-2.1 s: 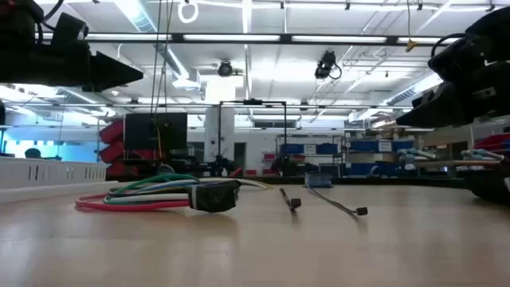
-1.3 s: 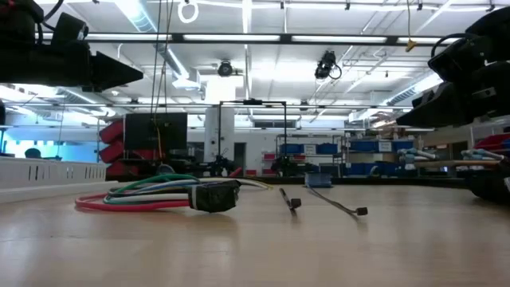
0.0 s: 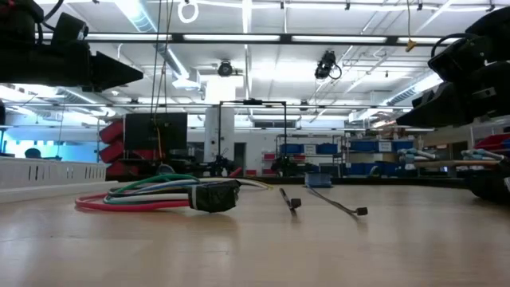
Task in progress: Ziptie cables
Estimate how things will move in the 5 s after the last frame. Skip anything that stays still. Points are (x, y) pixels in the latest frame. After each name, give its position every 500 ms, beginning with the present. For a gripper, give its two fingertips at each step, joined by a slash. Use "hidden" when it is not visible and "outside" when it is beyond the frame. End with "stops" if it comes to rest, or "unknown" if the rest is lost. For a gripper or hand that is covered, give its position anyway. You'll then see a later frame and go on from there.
robot's left gripper: (144, 76)/(144, 76) (144, 76)/(144, 76) (143, 62)/(143, 62) (137, 36)/(137, 35) (134, 7)/(134, 6) outside (167, 4)/(167, 1) (177, 29)/(174, 17) (191, 62)/(190, 52) (200, 66)/(200, 57) (205, 58)/(205, 47)
robot's right gripper: (399, 123)/(398, 123) (399, 123)/(398, 123) (391, 97)/(390, 97) (387, 71)/(386, 72) (368, 41)/(368, 43) (324, 58)/(324, 59) (276, 78)/(277, 80) (252, 79)/(254, 85) (305, 135)/(311, 138) (305, 140)/(312, 143) (301, 173)/(315, 176)

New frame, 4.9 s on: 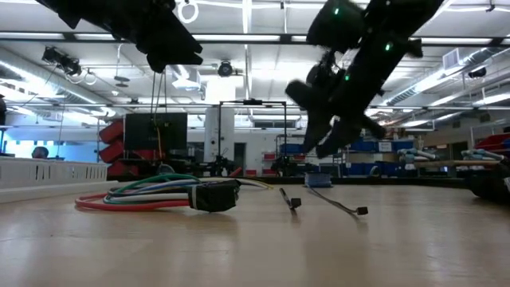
black zip tie: (335, 203) (335, 203) (338, 199) (355, 141) (358, 89) (305, 57) (259, 49) (260, 49) (260, 52) (262, 54) (254, 48)
robot's left gripper: (204, 60)/(203, 49) (205, 58)/(204, 47) (205, 58)/(204, 48) (205, 58)/(204, 48) (206, 53)/(202, 38) (210, 28)/(204, 9) (241, 26)/(237, 8) (257, 31)/(255, 13) (261, 33)/(259, 19) (260, 22)/(260, 22) (256, 21)/(256, 21)
robot's right gripper: (301, 159)/(315, 164) (301, 179)/(313, 181) (311, 199)/(312, 199) (297, 148)/(297, 148) (303, 66)/(303, 66) (269, 10)/(269, 10) outside outside outside outside outside

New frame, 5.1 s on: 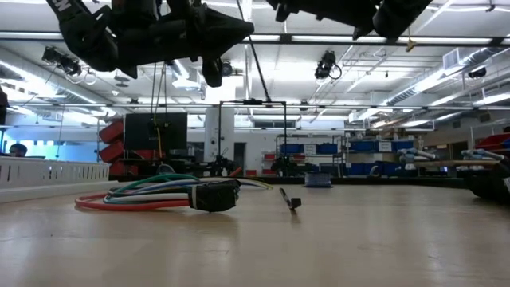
black zip tie: (252, 47) hidden hidden hidden hidden hidden hidden hidden (252, 22) (253, 31) (250, 36)
robot's left gripper: (254, 25)/(254, 25) (241, 4)/(241, 4) (242, 5)/(242, 5) (247, 19)/(247, 19) (249, 21)/(249, 21) (249, 21)/(249, 21) (247, 12)/(247, 12) (249, 10)/(249, 10) (251, 13)/(249, 4) (250, 3)/outside (253, 13)/(253, 13)
robot's right gripper: outside outside outside outside (241, 4)/outside (240, 4)/outside (237, 1)/(237, 1) (241, 0)/(241, 0) outside (253, 9)/(253, 9) outside

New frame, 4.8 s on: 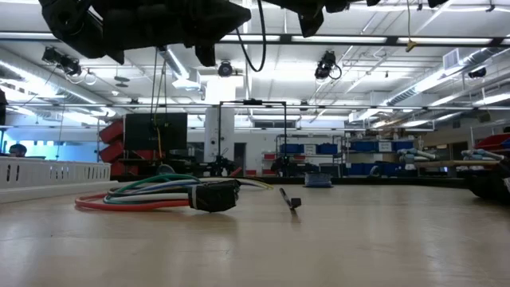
black zip tie: (252, 33) (247, 40) (247, 43) (247, 44) (244, 52) (236, 53) (275, 92) (289, 105) stops
robot's left gripper: (251, 10)/(251, 10) (261, 30)/(261, 30) (259, 30)/(259, 30) (257, 33)/(257, 33) (242, 51)/(244, 52) (217, 34)/(219, 26) (190, 49)/(188, 40) (202, 45)/(206, 30) (241, 47)/(246, 34) (259, 36)/(262, 21) (275, 38)/(279, 23)
robot's right gripper: outside outside (239, 1)/(239, 1) (240, 10)/(240, 10) (240, 12)/(240, 12) (242, 18)/(242, 18) (263, 46)/(263, 46) (284, 56)/(284, 56) (273, 34)/(273, 34) (274, 39)/(274, 39) (274, 40)/(274, 40)

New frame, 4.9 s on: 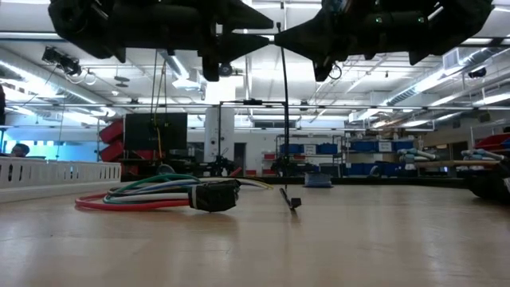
robot's left gripper: (271, 38)/(275, 24) (276, 44)/(281, 31) (277, 39)/(281, 24) (277, 38)/(281, 24) (291, 30)/(295, 15) (288, 37)/(292, 23) (288, 37)/(291, 24) (288, 37)/(291, 24) (287, 37)/(290, 24) (287, 32)/(289, 25) (288, 29)/(289, 26)

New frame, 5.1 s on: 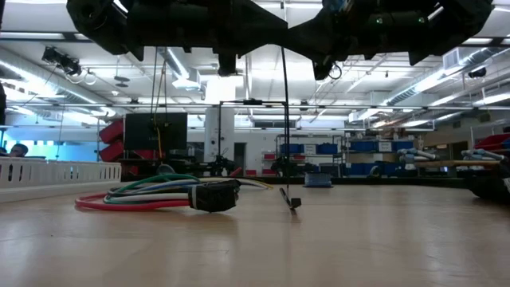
robot's left gripper: (288, 29)/(289, 25) (288, 26)/(289, 22) (285, 22)/(286, 19) (281, 28)/(286, 16) (275, 21)/(279, 9) (279, 23)/(283, 11) (279, 25)/(284, 13) (279, 28)/(284, 16) (280, 26)/(284, 14) (280, 24)/(284, 12) (290, 25)/(293, 17)

